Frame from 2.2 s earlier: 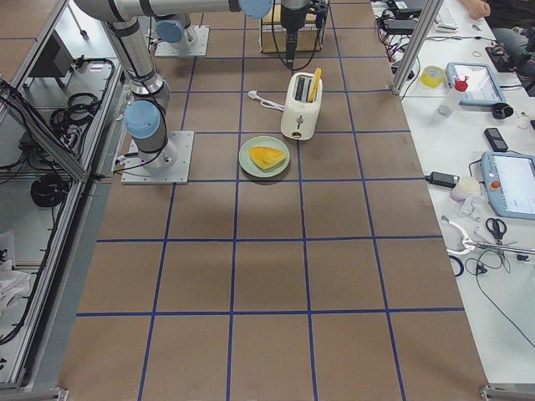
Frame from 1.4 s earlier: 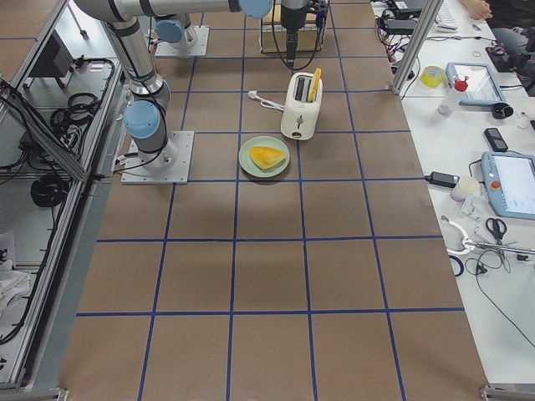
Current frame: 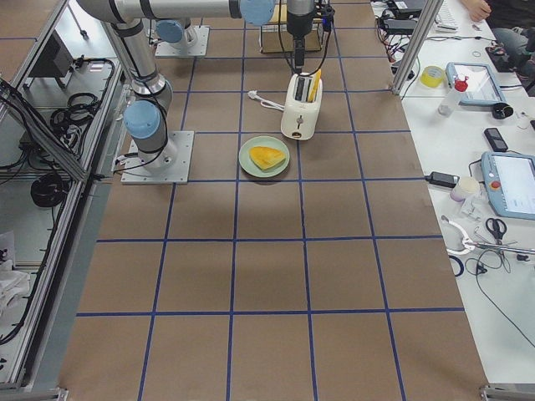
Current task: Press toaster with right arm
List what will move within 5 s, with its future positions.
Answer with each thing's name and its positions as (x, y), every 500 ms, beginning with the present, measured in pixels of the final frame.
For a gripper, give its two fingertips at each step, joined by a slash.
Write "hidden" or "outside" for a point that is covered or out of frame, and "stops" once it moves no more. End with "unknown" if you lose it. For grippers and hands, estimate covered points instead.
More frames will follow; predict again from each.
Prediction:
robot gripper: (298, 74)/(300, 74) (303, 82)/(306, 82) (308, 90)/(310, 90) (311, 97)/(314, 97) (312, 107)/(315, 107) (308, 120)/(311, 120) (306, 125)/(309, 125) (305, 126)/(308, 126) (305, 127)/(307, 127) (303, 129)/(306, 129) (301, 130)/(304, 130)

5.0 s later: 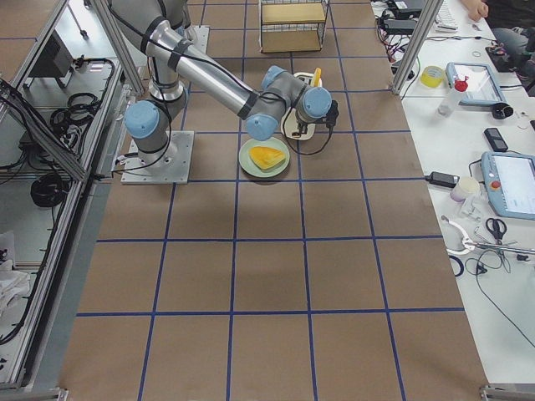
robot gripper: (301, 130)/(303, 130) (300, 134)/(302, 134) (299, 139)/(301, 139) (298, 143)/(300, 143) (298, 146)/(300, 146) (301, 143)/(303, 143) (306, 135)/(309, 135) (307, 119)/(309, 119) (304, 94)/(307, 94) (302, 71)/(304, 71) (300, 66)/(303, 66)

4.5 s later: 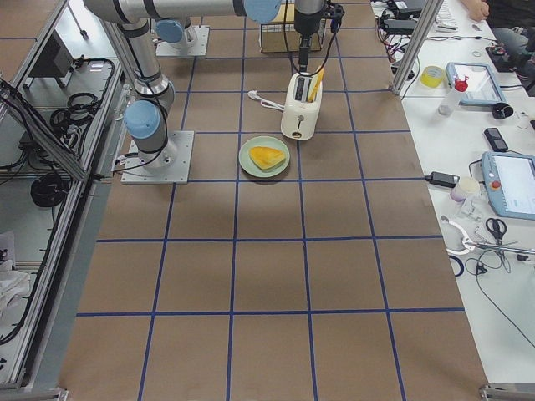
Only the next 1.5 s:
robot gripper: (302, 71)/(304, 71) (301, 66)/(303, 66) (299, 61)/(302, 61) (298, 60)/(301, 60)

